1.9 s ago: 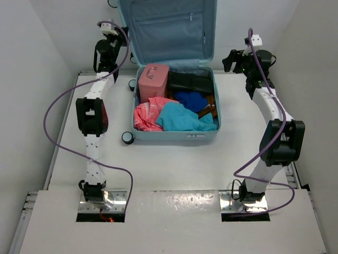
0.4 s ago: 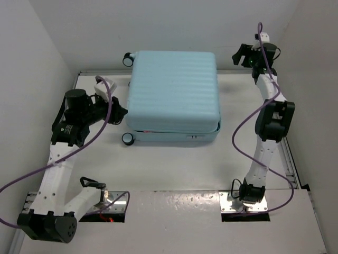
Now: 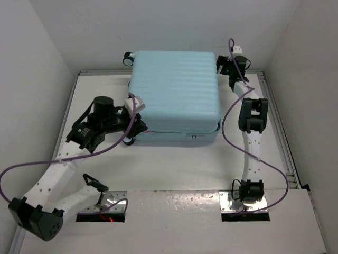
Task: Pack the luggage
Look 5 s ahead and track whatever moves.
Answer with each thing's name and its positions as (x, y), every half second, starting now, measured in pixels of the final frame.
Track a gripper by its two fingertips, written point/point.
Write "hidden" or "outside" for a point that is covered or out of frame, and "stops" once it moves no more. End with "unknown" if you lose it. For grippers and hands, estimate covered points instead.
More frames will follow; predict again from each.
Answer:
light blue suitcase: (174, 96) (173, 96) (163, 94) (154, 85) (152, 83) (151, 83) (152, 84) (151, 87) (151, 90) (149, 93) (144, 95)
robot's left gripper: (146, 125)/(147, 127) (143, 132)/(145, 136) (127, 130)/(129, 130) (121, 107)/(131, 109) (113, 108)/(129, 114) (108, 109)/(124, 115) (92, 117)/(110, 116) (82, 127)/(99, 120) (93, 125)/(106, 116) (92, 132)/(104, 121) (90, 128)/(100, 116)
robot's right gripper: (214, 65)/(226, 65) (208, 82)/(212, 83) (198, 106)/(200, 107) (180, 122)/(181, 121) (210, 80)/(213, 82) (193, 90)/(195, 92) (195, 97)/(196, 97) (190, 132)/(196, 131) (232, 74)/(234, 74) (196, 78)/(200, 81) (185, 93)/(185, 94)

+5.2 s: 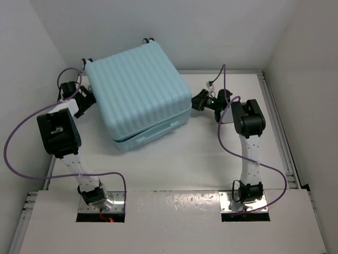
light blue suitcase: (139, 95) (146, 98) (145, 101) (144, 102) (144, 102) (144, 102) (144, 102) (146, 103) (154, 99) (163, 96) (163, 96)
robot's left gripper: (86, 112)/(97, 101) (110, 80)/(123, 78) (96, 75)/(111, 70) (40, 70)/(64, 62) (71, 131)/(87, 124) (72, 142)/(86, 133) (85, 160)/(95, 148) (96, 138)/(106, 129) (103, 110)/(114, 102) (111, 113)/(120, 107) (102, 115)/(112, 108)
robot's right gripper: (184, 103)/(184, 103) (176, 137)/(176, 138) (175, 140)/(175, 141) (170, 148)/(169, 148) (203, 78)/(205, 76) (214, 76)/(218, 77) (182, 79)/(185, 81) (185, 93)/(185, 94) (198, 94)/(199, 96) (239, 85)/(243, 84) (209, 140)/(211, 137)

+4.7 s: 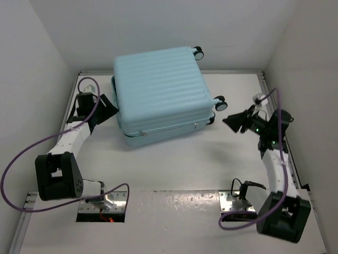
robot's left gripper: (108, 115)/(117, 110) (107, 118)/(116, 112) (112, 118)/(119, 113) (98, 106)/(110, 99) (102, 92)/(115, 87) (100, 90)/(113, 86) (106, 92)/(118, 88) (102, 87)/(114, 83) (98, 92)/(112, 86) (97, 101)/(109, 95) (108, 114)/(118, 109)
robot's right gripper: (223, 118)/(227, 116) (200, 143)/(203, 140) (196, 135)/(200, 133) (235, 107)/(238, 106) (222, 51)/(223, 51) (193, 68)/(194, 68) (193, 68)/(194, 68) (191, 61)/(192, 62) (189, 60)/(190, 61) (192, 52)/(196, 51) (210, 107)/(213, 105)

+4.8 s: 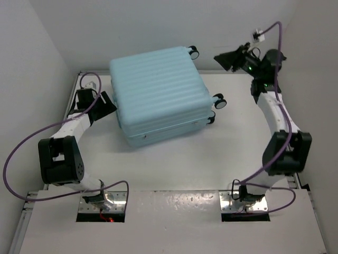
robot's left gripper: (106, 113)/(116, 108) (111, 115)/(119, 111) (116, 113)/(119, 111) stops
robot's right gripper: (213, 57)/(217, 55) (202, 139)/(204, 137) (197, 137)/(202, 134) (194, 126)/(200, 124) (194, 125)/(198, 123) (197, 124)/(198, 124) (191, 125)/(194, 124) (191, 128)/(195, 125) (198, 132)/(202, 129) (190, 131)/(196, 127) (193, 126)/(197, 123)

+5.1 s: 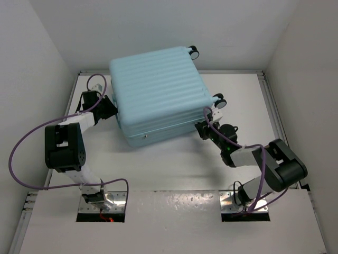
light blue suitcase: (161, 96) (161, 96) (161, 96) (161, 96) (161, 95) (161, 94) (160, 93) (154, 96) (126, 100) (120, 101) (120, 101)
robot's left gripper: (118, 112)/(120, 111) (112, 116)/(120, 111) (119, 112)/(119, 112) (117, 113)/(117, 113) (117, 113)/(117, 113) (117, 113)/(118, 113) (111, 114)/(119, 110) (81, 87)/(98, 81) (85, 97)/(101, 93) (119, 111)/(127, 114) (116, 106)/(127, 112)
robot's right gripper: (195, 124)/(197, 123) (195, 124)/(195, 124) (196, 124)/(196, 124) (210, 123)/(211, 123) (216, 111)/(216, 111) (213, 100)/(213, 100) (207, 97)/(207, 97) (196, 108)/(197, 108) (158, 128)/(158, 128) (156, 119)/(156, 119) (161, 133)/(164, 127)

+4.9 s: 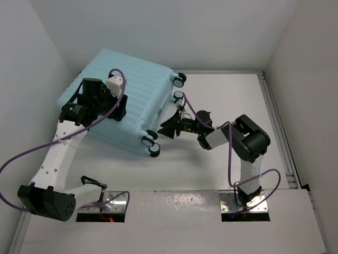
light blue suitcase: (120, 101) (120, 101) (120, 101) (120, 101) (120, 101) (120, 101) (120, 101) (119, 101) (119, 101) (120, 101) (127, 101)
robot's left gripper: (116, 107)/(126, 113) (116, 105)/(128, 111) (116, 104)/(129, 110) (116, 104)/(129, 110) (117, 102)/(130, 109) (111, 100)/(129, 106) (85, 102)/(105, 100) (74, 111)/(91, 104) (66, 118)/(79, 105) (63, 146)/(71, 130) (79, 132)/(89, 120)
robot's right gripper: (158, 130)/(160, 124) (164, 131)/(168, 123) (152, 134)/(156, 125) (153, 129)/(153, 129) (161, 116)/(161, 116) (169, 107)/(173, 102) (191, 89)/(199, 79) (184, 88)/(190, 85) (178, 81)/(183, 84) (171, 91)/(173, 93) (173, 102)/(174, 103)

